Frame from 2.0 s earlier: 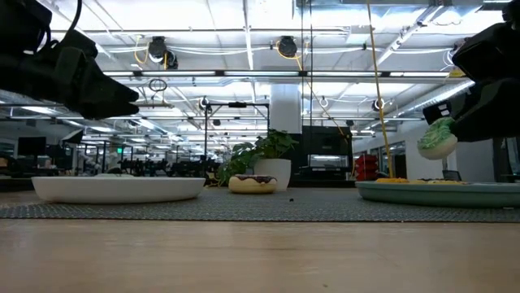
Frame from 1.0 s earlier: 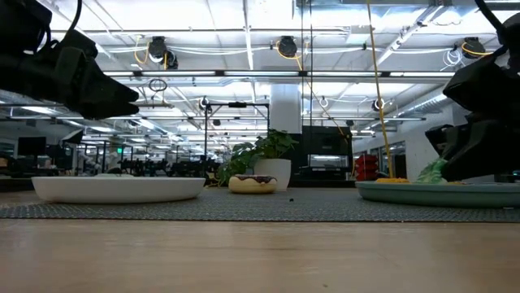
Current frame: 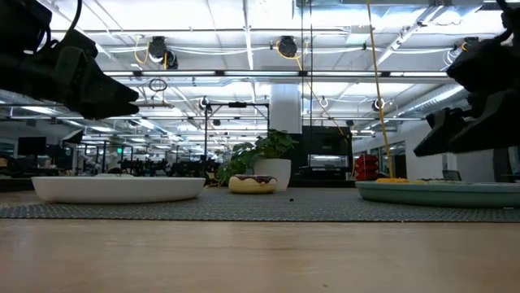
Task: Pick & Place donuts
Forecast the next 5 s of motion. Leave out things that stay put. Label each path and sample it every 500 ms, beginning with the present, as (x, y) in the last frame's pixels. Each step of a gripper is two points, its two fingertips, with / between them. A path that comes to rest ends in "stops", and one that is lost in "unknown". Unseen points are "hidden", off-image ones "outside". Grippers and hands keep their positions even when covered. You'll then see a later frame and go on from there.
robot's left gripper: (142, 110)/(142, 97) (142, 110)/(142, 97) (142, 110)/(142, 97) (142, 110)/(142, 96) (143, 109)/(142, 95) (144, 102)/(143, 91) (147, 94)/(140, 73) (147, 93)/(143, 68) (154, 101)/(154, 71) (227, 114)/(235, 111) (233, 166)/(247, 169)
robot's right gripper: (440, 122)/(418, 131) (439, 75)/(417, 86) (463, 39)/(433, 54) (450, 47)/(426, 57) (478, 46)/(441, 60) (459, 52)/(429, 67) stops

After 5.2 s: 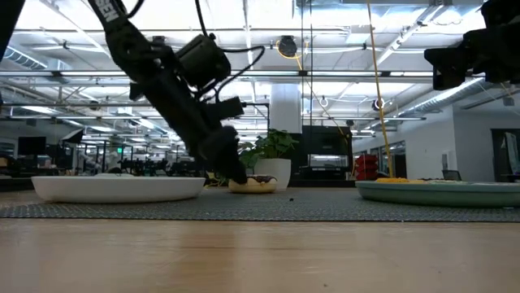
chocolate-glazed donut: (253, 184) (255, 184) (256, 184) (266, 173) (273, 126) (268, 61) (225, 86) (182, 112) (158, 147) (154, 172) (154, 177)
white plate: (119, 189) (119, 189) (119, 189) (119, 189) (119, 189) (119, 189) (119, 189) (119, 189) (119, 189) (127, 189) (132, 189)
robot's left gripper: (236, 179)/(250, 184) (237, 181)/(251, 190) (241, 185)/(250, 189) (254, 173)/(262, 175) (260, 127)/(269, 123) (255, 68)/(262, 57) (211, 53)/(214, 38) (166, 99)/(166, 81) (145, 143)/(149, 140) (138, 171)/(142, 175) (138, 170)/(144, 174)

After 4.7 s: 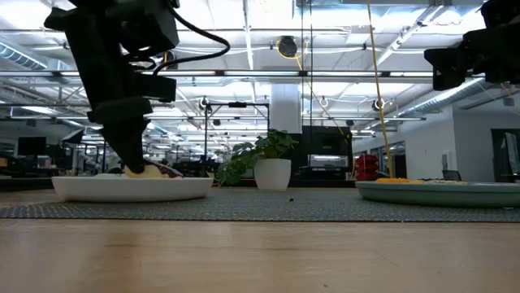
pale blue-glazed donut: (113, 182) (113, 182) (113, 182) (113, 182) (113, 182) (113, 182) (113, 182) (110, 182) (105, 177) stops
robot's left gripper: (139, 171)/(144, 175) (139, 170)/(149, 174) (145, 168)/(158, 174) (148, 149)/(165, 149) (106, 141)/(137, 146) (108, 152)/(139, 155) (101, 176)/(130, 182) (93, 177)/(123, 185) (90, 181)/(120, 189) (82, 184)/(112, 193) (85, 177)/(116, 184)

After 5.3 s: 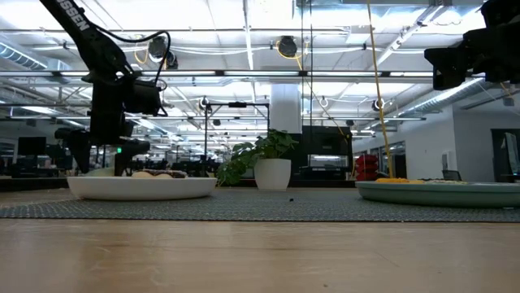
pale blue-glazed donut: (102, 178) (102, 178) (102, 181) (102, 181) (102, 181) (145, 150) (197, 98) (184, 129) (172, 159) (174, 165) (177, 166)
robot's left gripper: (84, 176)/(116, 182) (84, 177)/(116, 182) (85, 183)/(117, 187) (88, 187)/(116, 190) (93, 187)/(109, 189) (143, 164)/(155, 162) (200, 107)/(200, 91) (167, 139)/(168, 124) (161, 184)/(165, 175) (169, 184)/(177, 178) (165, 187)/(177, 176)

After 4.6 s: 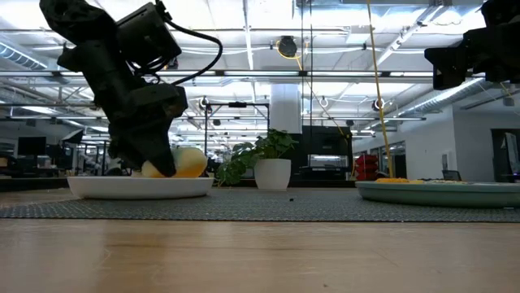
chocolate-glazed donut: (158, 181) (158, 181) (158, 181) (158, 181) (160, 181) (169, 181) hidden hidden hidden hidden hidden
white plate: (141, 187) (141, 187) (142, 187) (142, 187) (144, 187) (155, 188) stops
pale blue-glazed donut: (175, 165) (178, 167) (181, 167) (183, 166) (186, 166) (191, 165) (185, 170) stops
robot's left gripper: (169, 184)/(177, 178) (165, 187)/(179, 174) (171, 184)/(188, 167) (168, 186)/(183, 165) (172, 183)/(184, 163) (175, 173)/(187, 147) (181, 164)/(191, 135) (191, 91)/(182, 39) (116, 37)/outside outside outside

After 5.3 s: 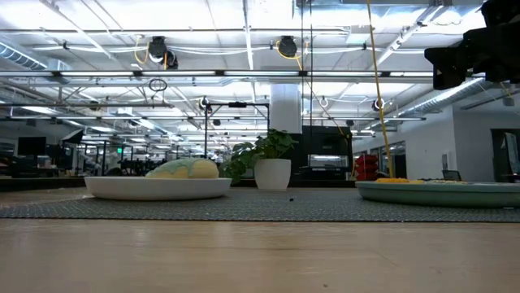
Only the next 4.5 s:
white-glazed donut: hidden hidden hidden hidden hidden hidden hidden hidden (74, 142) (129, 144)
robot's left gripper: outside outside outside outside outside outside outside outside (89, 123)/(100, 120) (151, 141)/(160, 139)

